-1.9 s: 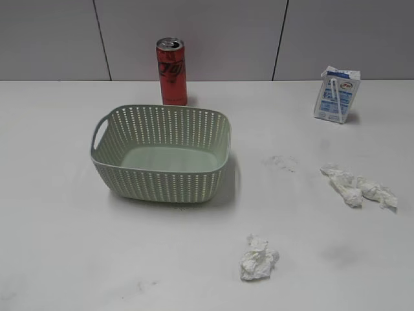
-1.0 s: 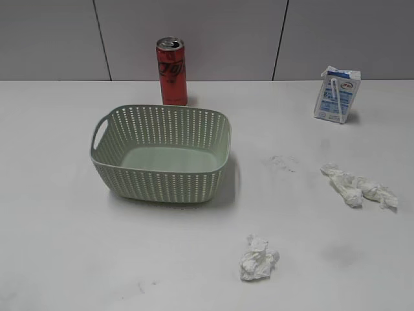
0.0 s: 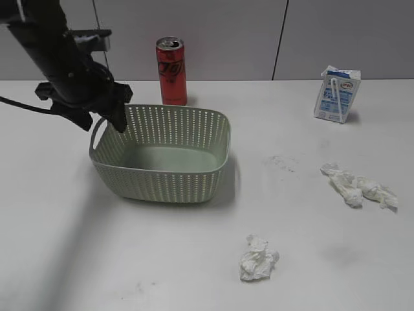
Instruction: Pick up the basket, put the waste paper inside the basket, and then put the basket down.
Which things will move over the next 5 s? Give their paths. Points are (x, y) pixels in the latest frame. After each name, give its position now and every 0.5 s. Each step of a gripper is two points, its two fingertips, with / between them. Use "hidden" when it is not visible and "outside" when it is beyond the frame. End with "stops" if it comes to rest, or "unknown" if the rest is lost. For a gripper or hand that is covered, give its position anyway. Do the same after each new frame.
green perforated basket: (161, 154) (161, 153) (154, 151) (146, 149) (141, 147) (141, 147) (141, 147) (141, 147) (142, 147) (144, 146) (145, 145)
long twisted white tissue: (343, 185) (343, 185) (343, 185) (343, 185) (343, 185) (343, 185) (333, 175) (292, 135) (224, 99) (159, 156) (154, 162)
robot's left gripper: (92, 125)/(121, 131) (95, 146)/(117, 151) (105, 152)/(105, 152) (92, 122)/(92, 122) (84, 147)/(84, 147) (84, 147)/(84, 147) (84, 147)/(84, 147) (83, 148)/(83, 148) (83, 148)/(83, 148) (87, 149)/(87, 149) (89, 149)/(89, 149)
robot's right gripper: outside outside outside outside (386, 185)/outside (335, 184)/(357, 170) (330, 187)/(345, 176) (333, 155)/(333, 155) (190, 47)/(191, 47) (157, 95)/(192, 77) (315, 99)/(349, 94)

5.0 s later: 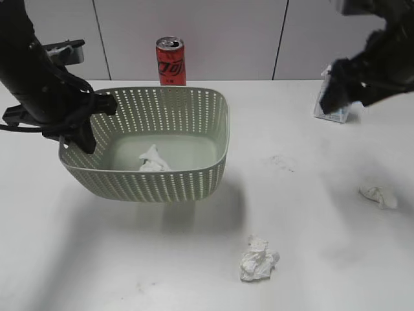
green perforated basket: (146, 144) (146, 144) (146, 144) (146, 144) (145, 145) (144, 146) (117, 145) (86, 150) (86, 150) (97, 150) (127, 146)
long twisted white tissue: (153, 162) (155, 162) (155, 162) (155, 162) (154, 163) (149, 166) (120, 167) (86, 172) (87, 172) (99, 172) (126, 170)
small crumpled white tissue: (378, 193) (378, 193) (377, 196) (357, 172) (254, 93) (170, 108) (143, 166) (113, 172) (113, 172) (124, 172) (152, 168)
crumpled white paper ball: (259, 259) (259, 259) (259, 259) (259, 259) (259, 259) (259, 259) (259, 259) (260, 260) (264, 263) (248, 197) (200, 89)
robot's left gripper: (89, 149)/(89, 149) (90, 149)/(90, 149) (90, 149)/(90, 149) (90, 149)/(90, 149) (89, 149)/(89, 149) (88, 149)/(88, 149) (66, 146)/(66, 146) (25, 147)/(25, 147) (26, 147)/(26, 147) (30, 147)/(30, 147) (81, 145)/(81, 145)
robot's right gripper: (326, 109)/(360, 104) (361, 181)/(393, 170) (359, 193)/(379, 189) (366, 199)/(372, 198) (239, 84)/(241, 83) (155, 96)/(176, 85) (218, 93)/(248, 77) (246, 232)/(278, 224) (248, 262)/(281, 259) (255, 231)/(258, 231) (185, 32)/(189, 31)

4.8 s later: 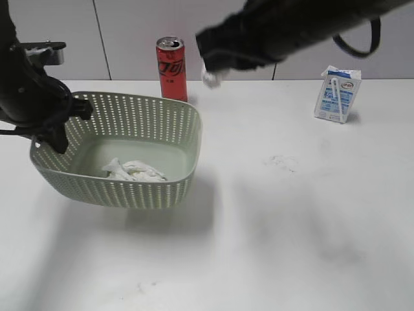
green perforated basket: (117, 150) (147, 138) (152, 135) (177, 141) (177, 144) (177, 147) stops
long twisted white tissue: (118, 172) (141, 165) (146, 161) (165, 163) (165, 165) stops
small crumpled white tissue: (144, 172) (169, 160) (174, 157) (190, 160) (189, 162) stops
crumpled white paper ball: (213, 71) (172, 125) (169, 132) (188, 139) (187, 142) (187, 144) stops
robot's left gripper: (59, 147)/(59, 147) (92, 143)/(92, 143) (96, 140)/(96, 140) (125, 145)/(125, 145) (116, 146)/(133, 146) (38, 86)/(79, 86) outside outside outside stops
robot's right gripper: (210, 65)/(213, 64) (158, 97)/(193, 81) (309, 59)/(344, 48) outside outside outside outside stops

